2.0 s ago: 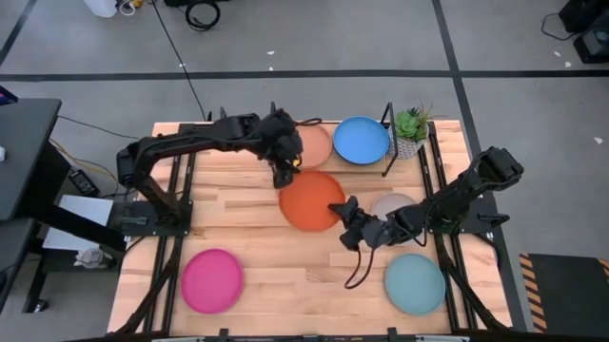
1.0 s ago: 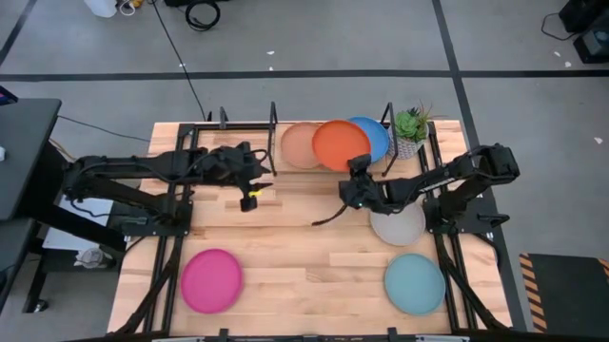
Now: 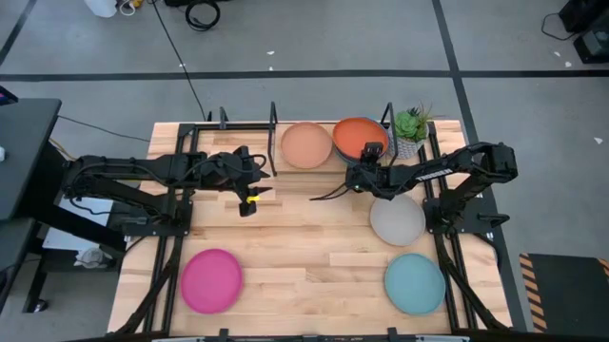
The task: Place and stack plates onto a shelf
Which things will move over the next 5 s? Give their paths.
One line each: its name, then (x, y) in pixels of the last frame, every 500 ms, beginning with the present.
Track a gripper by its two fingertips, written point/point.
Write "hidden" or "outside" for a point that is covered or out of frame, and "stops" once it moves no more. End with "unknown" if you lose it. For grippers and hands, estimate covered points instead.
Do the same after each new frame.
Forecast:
pink plate: (212, 281) (212, 281) (212, 281) (212, 281) (212, 281) (212, 281) (212, 281) (212, 281) (211, 281) (211, 284) (225, 287)
robot's left gripper: (270, 177)/(272, 187) (269, 177)/(271, 188) (269, 177)/(271, 188) (269, 177)/(271, 188) (269, 177)/(271, 188) (268, 179)/(269, 189) (267, 194)/(267, 204) (245, 244)/(245, 252) (239, 256)/(239, 265) (239, 260)/(239, 269) (229, 258)/(229, 264)
robot's right gripper: (361, 157)/(363, 152) (353, 166)/(354, 155) (348, 163)/(352, 153) (352, 160)/(355, 151) (351, 155)/(355, 147) (351, 158)/(354, 150) (344, 190)/(344, 180) (337, 200)/(338, 190) (332, 199)/(331, 189) stops

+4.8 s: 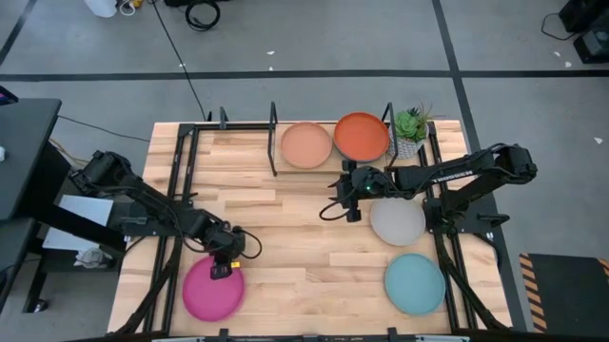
pink plate: (213, 289) (242, 285) (280, 238) (290, 215) (288, 217) (294, 213) (299, 209) (308, 198) (331, 158) (349, 143) (358, 140)
robot's left gripper: (230, 258)/(230, 266) (240, 256)/(240, 256) (269, 208)/(269, 208) (274, 196)/(274, 196) (274, 197)/(274, 197) (283, 193)/(283, 193) (288, 186)/(289, 189) (283, 171)/(285, 180) (276, 160)/(279, 171) (271, 163)/(274, 175) (270, 165)/(272, 177)
robot's right gripper: (329, 198)/(328, 188) (328, 198)/(327, 188) (331, 204)/(329, 194) (326, 212)/(322, 207) (319, 212)/(315, 209) (314, 213)/(311, 210) (314, 211)/(313, 210) (321, 206)/(320, 205) (339, 171)/(339, 169) (352, 154)/(352, 152) (359, 153)/(361, 148)

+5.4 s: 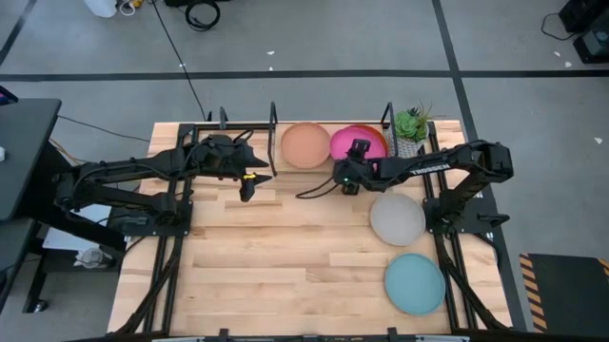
light grey plate: (398, 219) (398, 219) (398, 219) (398, 219) (398, 219) (398, 219) (398, 219) (398, 219) (398, 219) (398, 218) (373, 220)
robot's left gripper: (269, 166)/(272, 177) (269, 170)/(271, 181) (269, 170)/(271, 181) (269, 170)/(271, 181) (271, 175)/(272, 188) (275, 187)/(273, 200) (277, 195)/(275, 209) (273, 207)/(270, 220) (275, 215)/(272, 228) (276, 217)/(273, 230) (280, 224)/(275, 237)
robot's right gripper: (345, 166)/(348, 154) (340, 168)/(342, 155) (343, 161)/(347, 149) (346, 160)/(350, 148) (348, 193)/(350, 181) (359, 221)/(362, 209) (370, 244)/(375, 234) (379, 244)/(385, 235) (384, 242)/(387, 238) (386, 241)/(387, 240) (371, 244)/(371, 244)

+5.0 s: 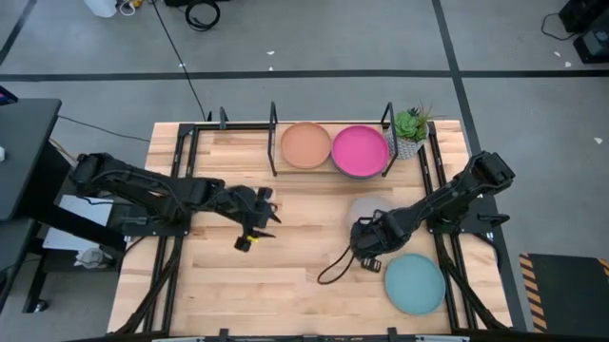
light grey plate: (373, 220) (354, 229) (335, 237) (327, 241) (319, 244) (314, 211) (314, 174) (313, 151) (306, 146) stops
robot's left gripper: (280, 224)/(275, 237) (298, 232)/(293, 243) (312, 236)/(307, 245) (314, 237)/(309, 246) (310, 244)/(308, 246) (309, 223)/(308, 225) (308, 177)/(308, 179) (312, 154)/(313, 155) (310, 153)/(311, 159) (311, 157)/(313, 168) (314, 173)/(314, 184)
robot's right gripper: (371, 244)/(371, 244) (351, 259)/(351, 259) (343, 264)/(343, 264) (333, 269)/(333, 269) (332, 270)/(331, 269) (346, 243)/(348, 237) (346, 231)/(348, 225) (349, 230)/(351, 224) (350, 231)/(352, 225) (350, 233)/(352, 227) (353, 242)/(354, 236)

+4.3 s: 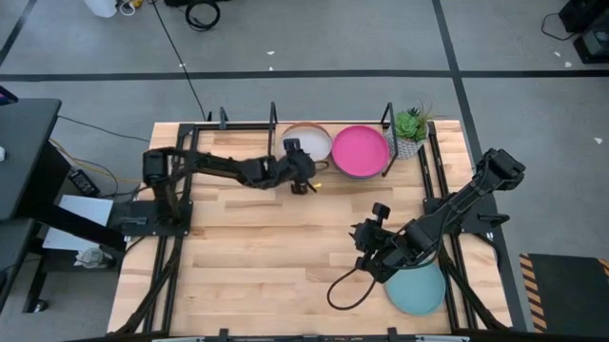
teal plate: (415, 284) (415, 284) (415, 284) (415, 284) (403, 286) (381, 282) (359, 275) (350, 274) (341, 272) (333, 243) (326, 207)
robot's left gripper: (309, 154)/(311, 165) (309, 159)/(311, 169) (316, 201)/(313, 212) (299, 237)/(293, 247) (304, 242)/(297, 252) (317, 260)/(309, 266) (334, 256)/(325, 263) (336, 261)/(329, 266) (330, 265)/(329, 266) (318, 256)/(316, 257) (315, 215)/(314, 217)
robot's right gripper: (350, 233)/(352, 227) (350, 234)/(352, 228) (370, 261)/(370, 255) (395, 265)/(397, 255) (403, 257)/(403, 254) (383, 256)/(383, 256) (367, 252)/(367, 252) (353, 250)/(353, 250) (349, 250)/(350, 248) (353, 230)/(354, 226) (352, 208)/(353, 202)

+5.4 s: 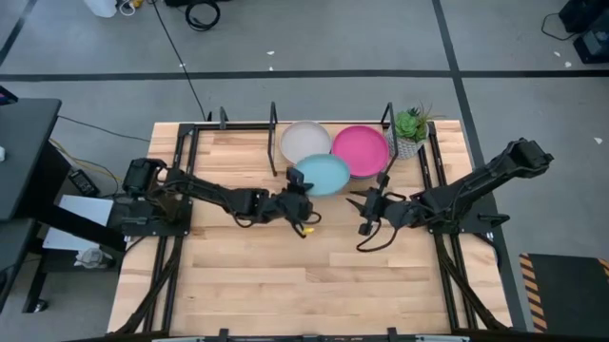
teal plate: (321, 175) (320, 149) (315, 138) (311, 139) (307, 141) stops
robot's left gripper: (313, 187)/(313, 189) (315, 159)/(316, 162) (310, 146)/(311, 149) (306, 145)/(308, 150) (315, 155)/(317, 166) (319, 166)/(320, 176) (291, 176)/(291, 184) (267, 175)/(268, 183) (252, 178)/(254, 186) (250, 181)/(251, 189) (248, 180)/(248, 186)
robot's right gripper: (347, 197)/(349, 191) (351, 201)/(353, 195) (351, 201)/(353, 196) (350, 205)/(352, 199) (351, 205)/(353, 199) (355, 205)/(357, 200) (362, 202)/(363, 198) (366, 197)/(367, 193) (376, 190)/(377, 187) stops

